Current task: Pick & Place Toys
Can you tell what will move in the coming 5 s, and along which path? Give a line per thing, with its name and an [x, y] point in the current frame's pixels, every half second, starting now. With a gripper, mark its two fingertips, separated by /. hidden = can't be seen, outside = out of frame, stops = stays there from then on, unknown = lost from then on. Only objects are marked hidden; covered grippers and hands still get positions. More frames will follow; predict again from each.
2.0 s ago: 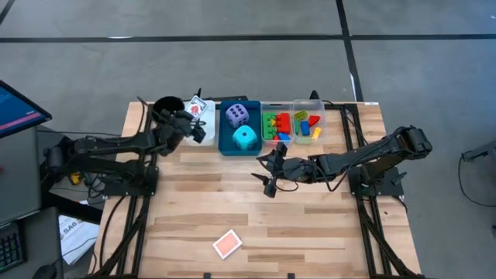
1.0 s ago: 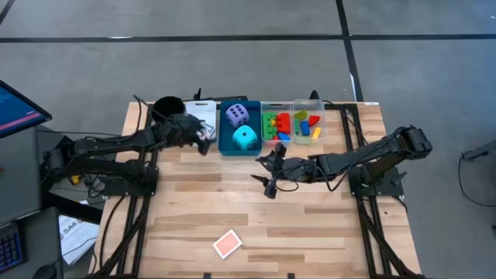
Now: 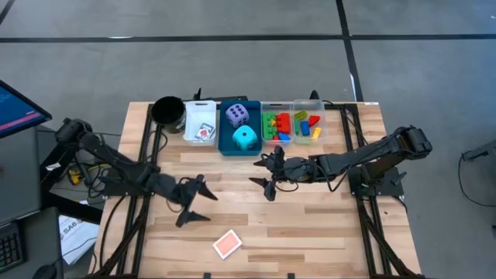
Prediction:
robot's left gripper: [218, 199]/[212, 218] [206, 203]/[202, 222] [210, 211]/[206, 230] [224, 224]/[221, 245] [232, 235]/[232, 256] [227, 235]/[233, 253] [223, 239]/[231, 254] [224, 244]/[230, 260] [230, 246]/[233, 264] [238, 262]/[238, 265] [225, 255]/[225, 255]
robot's right gripper: [249, 179]/[253, 165] [248, 187]/[251, 172] [244, 189]/[248, 175] [233, 212]/[234, 197] [237, 193]/[242, 177] [250, 167]/[258, 152] [253, 149]/[263, 136] [252, 150]/[261, 136] [251, 155]/[259, 141] [251, 167]/[259, 152] [252, 170]/[259, 155]

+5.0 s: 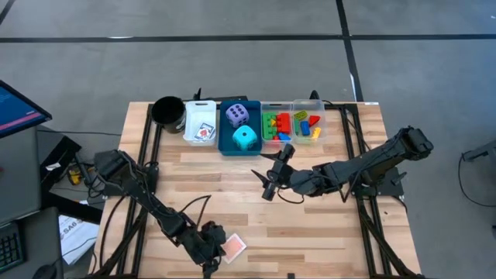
red and white card box: [233, 248] [235, 238] [242, 219] [245, 195] [230, 188] [219, 186] stops
robot's left gripper: [225, 255]/[225, 255] [220, 248]/[220, 248] [230, 217]/[230, 217] [236, 193]/[236, 193] [215, 187]/[215, 187] [210, 185]/[210, 190] [202, 182]/[205, 194] [204, 180]/[207, 192] stops
robot's right gripper: [252, 170]/[259, 155] [252, 170]/[260, 155] [253, 171]/[260, 156] [256, 184]/[261, 169] [260, 185]/[266, 170] [261, 184]/[268, 170] [258, 191]/[265, 178] [250, 201]/[255, 187] [248, 211]/[250, 197] [250, 215]/[250, 201] [282, 197]/[281, 184]

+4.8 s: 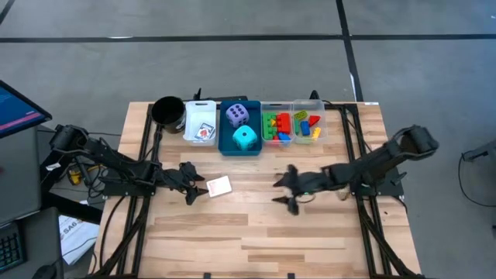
red and white card box: [219, 186] [219, 186] [219, 186] [219, 186] [219, 186] [220, 186] [220, 187] [220, 187] [221, 182] [210, 157] [192, 121]
robot's left gripper: [205, 180]/[209, 191] [204, 178]/[207, 192] [203, 176]/[207, 193] [205, 186]/[206, 204] [206, 185]/[209, 201] [207, 180]/[212, 197] [212, 182]/[216, 200] [213, 183]/[218, 199] [215, 183]/[219, 196] [209, 153]/[217, 166] [182, 121]/[197, 126]
robot's right gripper: [271, 202]/[271, 189] [279, 198]/[280, 183] [269, 191]/[272, 178] [267, 191]/[270, 179] [260, 190]/[264, 178] stops

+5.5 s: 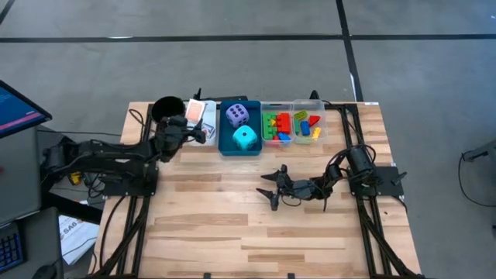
red and white card box: [195, 112] [196, 121] [195, 126] stops
robot's left gripper: [188, 114]/[201, 118] [192, 115]/[208, 122] [216, 136]/[224, 150] [216, 151]/[219, 168] [214, 166]/[212, 185] [214, 168]/[211, 187] [212, 166]/[208, 185] [203, 165]/[198, 183] [196, 160]/[189, 178] [197, 162]/[191, 180] [199, 168]/[195, 186]
robot's right gripper: [256, 188]/[261, 177] [256, 189]/[260, 177] [274, 194]/[275, 181] [297, 203]/[295, 189] [294, 202]/[290, 190] [289, 196]/[288, 187] [291, 193]/[291, 184] [297, 185]/[295, 175] [317, 172]/[310, 163] [313, 172]/[309, 163] [308, 167]/[308, 159]

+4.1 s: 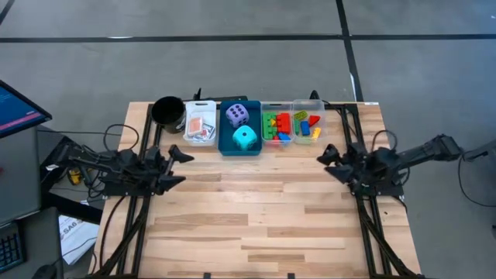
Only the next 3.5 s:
robot's left gripper: [195, 159]/[187, 177] [198, 164]/[192, 182] [199, 168]/[195, 185] [199, 166]/[195, 184] [198, 171]/[194, 189] stops
robot's right gripper: [322, 169]/[315, 160] [310, 172]/[307, 164] [307, 167]/[308, 158] stops

